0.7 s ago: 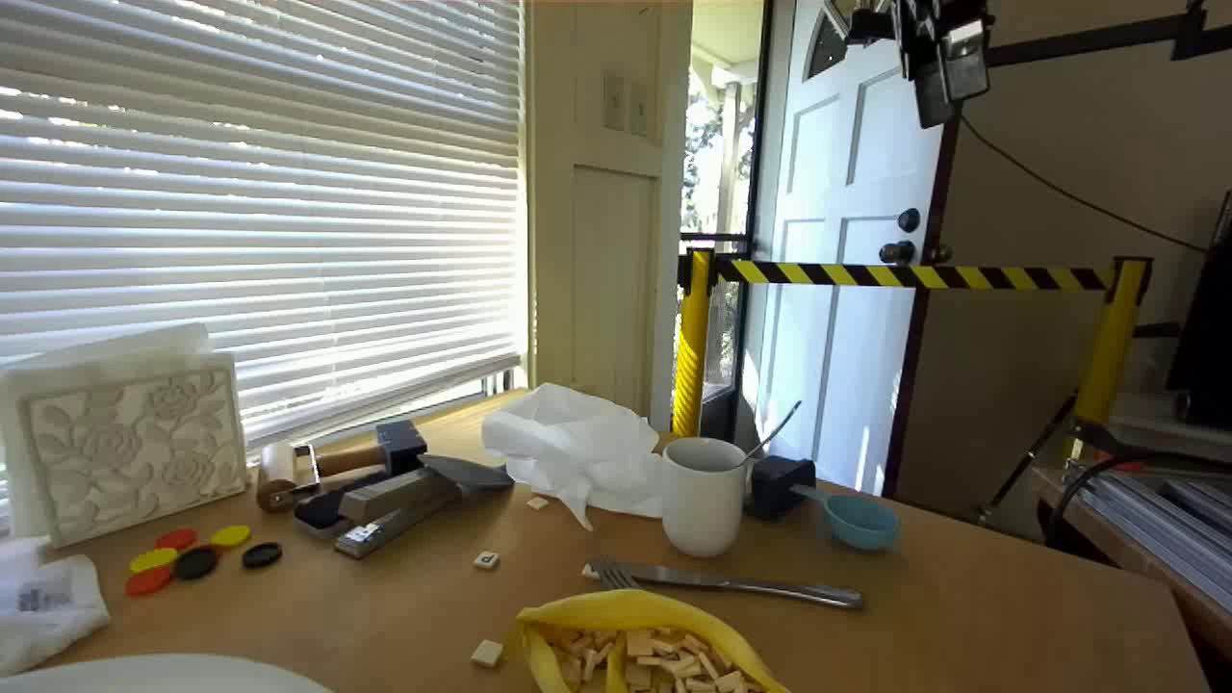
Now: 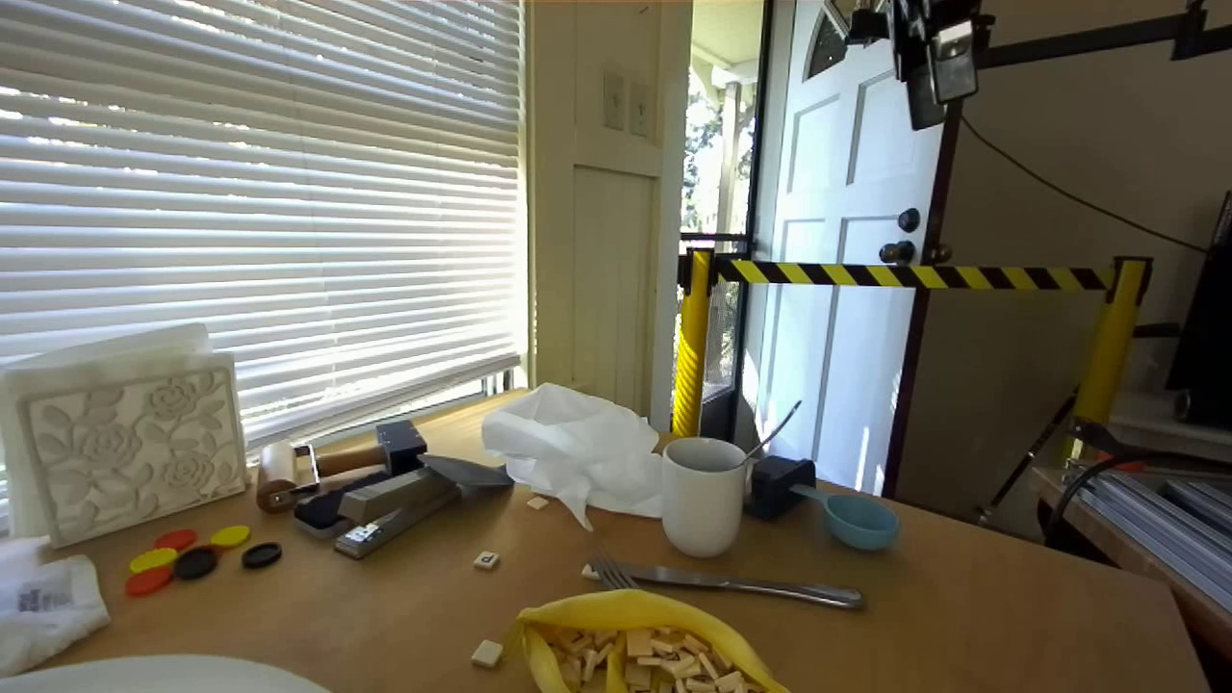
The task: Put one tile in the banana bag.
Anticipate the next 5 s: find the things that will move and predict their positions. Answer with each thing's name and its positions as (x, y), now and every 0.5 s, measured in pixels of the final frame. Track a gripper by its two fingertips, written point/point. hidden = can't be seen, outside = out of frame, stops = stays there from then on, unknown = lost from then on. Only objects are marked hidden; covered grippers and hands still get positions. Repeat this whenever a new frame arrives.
gripper: (925, 126)/(946, 104) (878, 172)/(851, 154) (781, 201)/(718, 175) (648, 251)/(594, 259) (594, 362)/(556, 396) (577, 372)/(537, 407) (561, 434)/(515, 476) (530, 480)/(480, 532) (511, 483)/(461, 533) (512, 504)/(466, 558) (520, 512)/(476, 567)

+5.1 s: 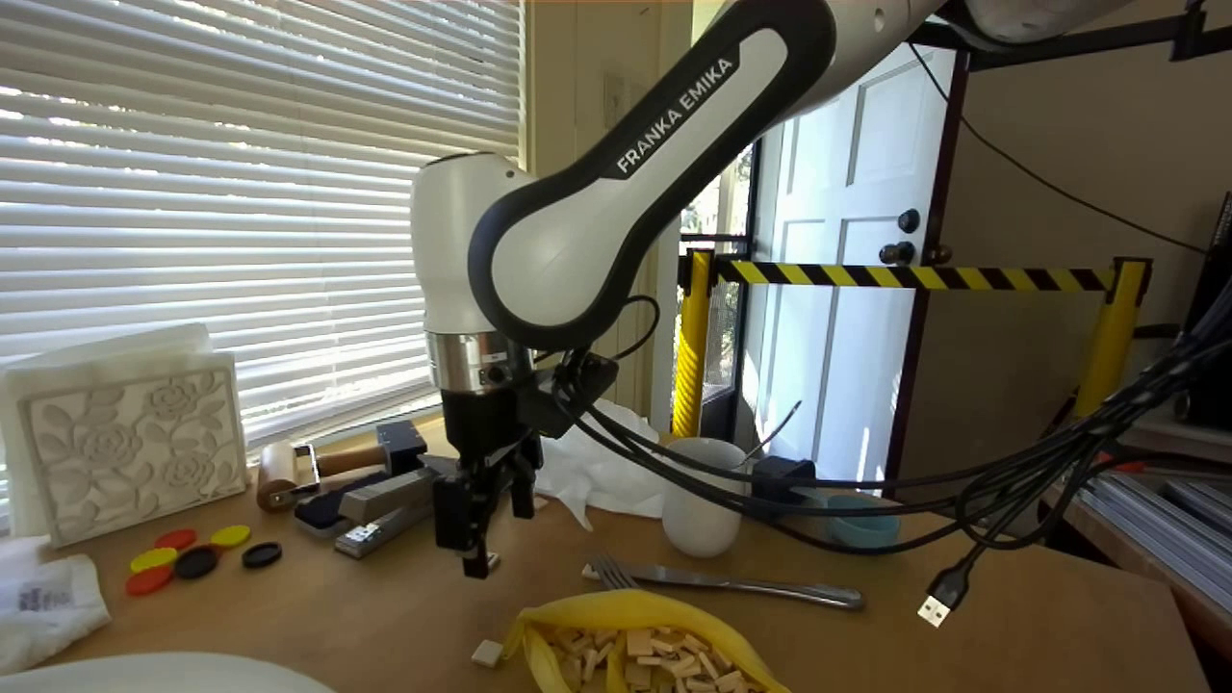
cream letter tile: (487, 560) (487, 560) (487, 560) (484, 556) hidden hidden hidden (645, 652) (650, 675) stops
gripper: (523, 517)/(480, 572) (515, 527)/(471, 581) (500, 545)/(476, 574) (491, 554)/(480, 567) (536, 524)/(529, 536) (649, 534)/(655, 545) (681, 589)/(697, 599) (631, 602)/(665, 630) (563, 490)/(581, 529) (612, 333)/(604, 353) (747, 281)/(742, 317)

